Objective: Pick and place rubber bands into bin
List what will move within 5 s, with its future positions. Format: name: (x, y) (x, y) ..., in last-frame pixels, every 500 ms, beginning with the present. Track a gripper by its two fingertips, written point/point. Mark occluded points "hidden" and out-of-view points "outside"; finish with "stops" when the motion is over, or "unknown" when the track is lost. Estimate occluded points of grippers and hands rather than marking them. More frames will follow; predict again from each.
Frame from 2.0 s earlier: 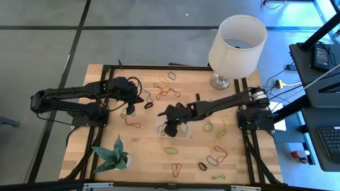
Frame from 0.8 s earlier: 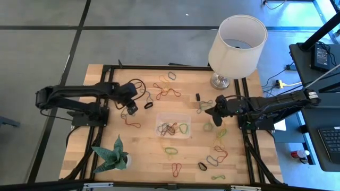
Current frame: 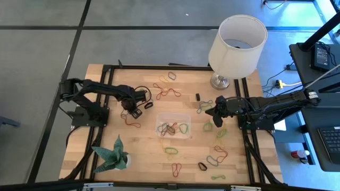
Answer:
gray rubber band: (126, 112) (128, 111) hidden hidden hidden hidden hidden (183, 131) stops
robot's left gripper: (130, 111)/(131, 113) (128, 107)/(128, 107) (140, 101)/(140, 101) (168, 111)/(168, 111) (183, 124)/(183, 124) (183, 127)/(184, 130) (179, 122)/(180, 126) (167, 118)/(167, 118) (146, 110)/(146, 110) (140, 107)/(140, 107) (139, 107)/(139, 107)
robot's right gripper: (205, 113)/(205, 112) (208, 113)/(208, 113) (209, 114)/(209, 113) (209, 114)/(209, 114) (209, 115)/(209, 115) (209, 116)/(209, 116) (208, 116)/(208, 116) (207, 116)/(207, 116) (213, 122)/(214, 122) (210, 125)/(214, 124) (212, 125)/(213, 125)

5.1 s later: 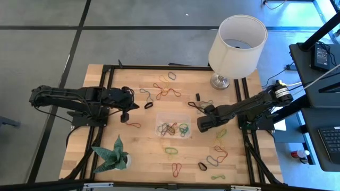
robot's left gripper: (139, 107)/(139, 107) (139, 107)/(139, 107) (139, 108)/(139, 108) (139, 109)/(139, 109) (140, 107)/(140, 107) (144, 106)/(144, 110) (151, 101)/(153, 104) (150, 105)/(151, 106) (155, 107)/(156, 107) (168, 116)/(168, 116) (167, 121)/(168, 122)
robot's right gripper: (212, 122)/(212, 122) (188, 111)/(188, 111) (170, 118)/(170, 118) (169, 121)/(172, 119) (170, 120)/(172, 118) (184, 118)/(184, 118) (204, 115)/(205, 115) (209, 111)/(209, 111) stops

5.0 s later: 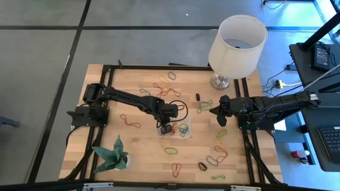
robot's left gripper: (167, 121)/(168, 122) (166, 118)/(167, 121) (158, 109)/(158, 110) (146, 107)/(146, 107) (143, 111)/(143, 111) stops
robot's right gripper: (209, 111)/(209, 111) (209, 112)/(209, 112) (209, 116)/(209, 116) (216, 127)/(216, 127) (225, 148)/(228, 147) (226, 154)/(230, 153) (226, 154)/(226, 154) (221, 152)/(221, 152) (194, 128)/(194, 128) (177, 120)/(177, 120) (183, 123)/(184, 123)

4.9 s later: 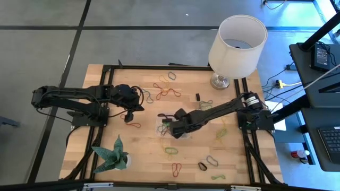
robot's left gripper: (144, 110)/(144, 110) (144, 110)/(144, 110) (145, 108)/(145, 108) (148, 107)/(148, 109) (159, 129)/(158, 131) (163, 145)/(162, 148) (164, 147)/(163, 150) (163, 149)/(163, 149) (167, 148)/(167, 148) (164, 145)/(164, 145) (166, 137)/(166, 137)
robot's right gripper: (183, 123)/(183, 123) (182, 124)/(185, 122) (188, 119)/(189, 119) (204, 124)/(204, 124) (213, 124)/(213, 124) stops

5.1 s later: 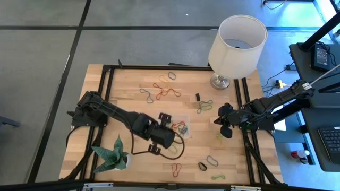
robot's left gripper: (168, 134)/(168, 134) (172, 117)/(172, 117) (180, 119)/(180, 119) (176, 123)/(176, 124) (179, 120)/(179, 123) (166, 109)/(166, 109) (147, 101)/(147, 101) (144, 98)/(144, 98) (143, 96)/(143, 96) stops
robot's right gripper: (214, 123)/(214, 123) (214, 123)/(214, 123) (213, 123)/(213, 123) (213, 122)/(213, 122) (212, 123)/(212, 122) (205, 119)/(205, 119) (182, 104)/(182, 103) (168, 92)/(171, 91) (172, 92)/(177, 90) (175, 95)/(176, 94) (173, 89)/(173, 89)

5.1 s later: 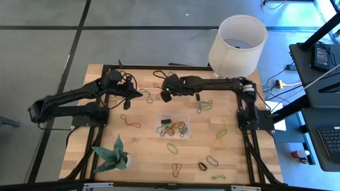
red rubber band: hidden (166, 97) hidden hidden hidden hidden (165, 124) stops
robot's left gripper: (143, 95)/(143, 95) (144, 102)/(144, 102) (145, 108)/(145, 108) (145, 108)/(145, 108) (145, 107)/(145, 107) (148, 103)/(149, 105) (153, 99)/(155, 102) (152, 99)/(154, 101) (151, 102)/(152, 102) (150, 102)/(150, 102) (151, 104)/(151, 105)
robot's right gripper: (173, 89)/(173, 89) (174, 104)/(174, 104) (166, 120)/(166, 120) (164, 122)/(164, 122) (165, 121)/(168, 118) (186, 118)/(188, 115) (197, 128)/(197, 128) stops

